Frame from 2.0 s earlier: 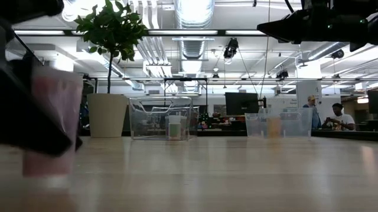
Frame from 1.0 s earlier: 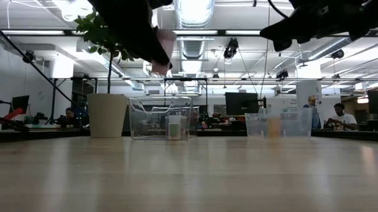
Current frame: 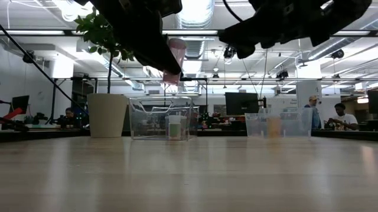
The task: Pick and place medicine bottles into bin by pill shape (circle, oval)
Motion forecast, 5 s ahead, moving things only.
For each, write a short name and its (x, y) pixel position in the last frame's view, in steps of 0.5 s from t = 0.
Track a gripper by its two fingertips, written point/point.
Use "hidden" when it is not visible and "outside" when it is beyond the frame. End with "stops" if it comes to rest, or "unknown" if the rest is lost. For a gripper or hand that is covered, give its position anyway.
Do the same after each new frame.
pink medicine bottle: (174, 61) (178, 60) (181, 58) (185, 55) (186, 52) (186, 49) (207, 57) (234, 71) (264, 87) (283, 104) (287, 116)
robot's left gripper: (177, 74)/(176, 70) (179, 73)/(178, 71) (184, 70)/(183, 67) (189, 66)/(188, 63) (189, 65)/(188, 63) (174, 68)/(170, 64) (158, 68)/(152, 64) (157, 66)/(151, 64) (155, 64)/(151, 63) (157, 62)/(154, 63) (158, 62)/(155, 63)
robot's right gripper: (225, 32)/(220, 37) (204, 33)/(195, 44) (192, 35)/(185, 44) (187, 36)/(181, 44) (186, 38)/(182, 43) (186, 35)/(183, 41) (197, 39)/(197, 46) (233, 64)/(236, 66) (264, 80)/(268, 82) (278, 99)/(283, 100) (281, 108)/(287, 109)

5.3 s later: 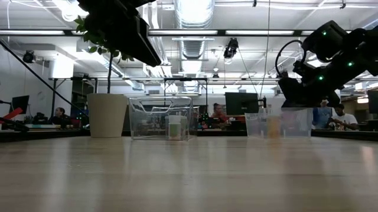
robot's left gripper: (158, 62)/(155, 63) (158, 62)/(155, 63) (160, 42)/(155, 43) (130, 25)/(129, 24) (101, 26)/(101, 25) (95, 42)/(95, 42) (97, 53)/(97, 53) (97, 56)/(97, 56) stops
robot's right gripper: (281, 110)/(287, 111) (278, 109)/(288, 110) (255, 73)/(259, 77) (260, 38)/(259, 41) (284, 37)/(282, 39) (289, 58)/(288, 59) (288, 64)/(287, 65) stops

